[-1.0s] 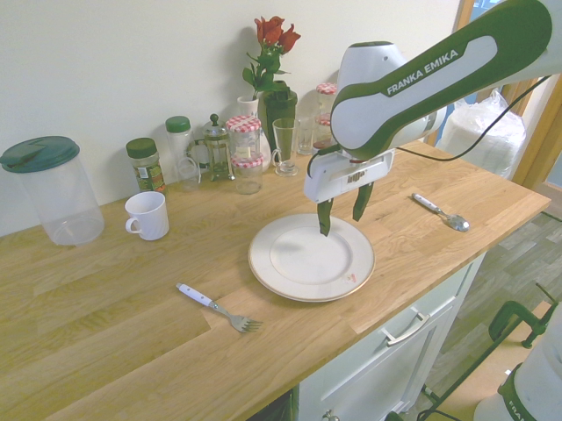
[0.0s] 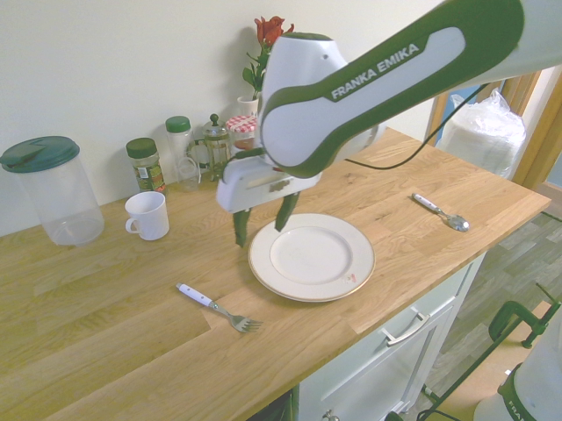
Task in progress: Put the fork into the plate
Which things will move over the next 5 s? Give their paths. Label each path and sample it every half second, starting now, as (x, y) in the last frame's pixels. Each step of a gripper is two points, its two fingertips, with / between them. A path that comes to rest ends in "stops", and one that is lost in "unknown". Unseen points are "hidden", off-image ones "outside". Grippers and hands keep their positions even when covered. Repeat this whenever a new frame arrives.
fork with white handle: (218, 308) (218, 308) (218, 308) (218, 308) (218, 308) (218, 308) (218, 308) (217, 310) (217, 309) (226, 283) (264, 272)
robot gripper: (241, 246)/(278, 231) (168, 277)/(212, 255) (165, 295)/(209, 271) (182, 307)/(224, 281) (180, 309)/(218, 282) (177, 310)/(213, 284) (178, 309)/(204, 289) (183, 303)/(198, 292) (188, 290)/(197, 283) (196, 259)/(205, 252) (237, 249)/(246, 243)

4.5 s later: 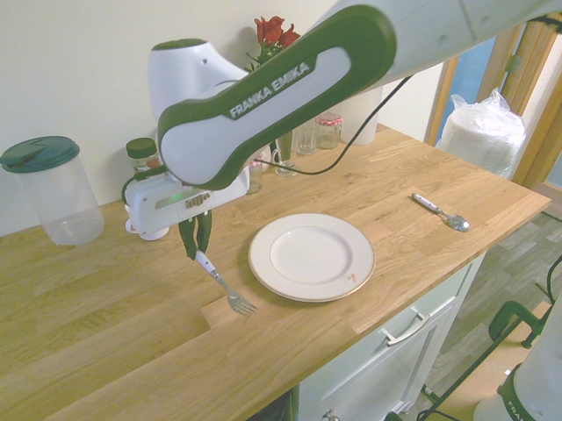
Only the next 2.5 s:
fork with white handle: (223, 283) (262, 273) (301, 263) (317, 261) (315, 262) (311, 262)
robot gripper: (193, 260)/(202, 253) (234, 250)/(243, 244) (275, 240)/(284, 235) (292, 240)/(301, 236) (290, 242)/(299, 237) (286, 240)/(295, 236)

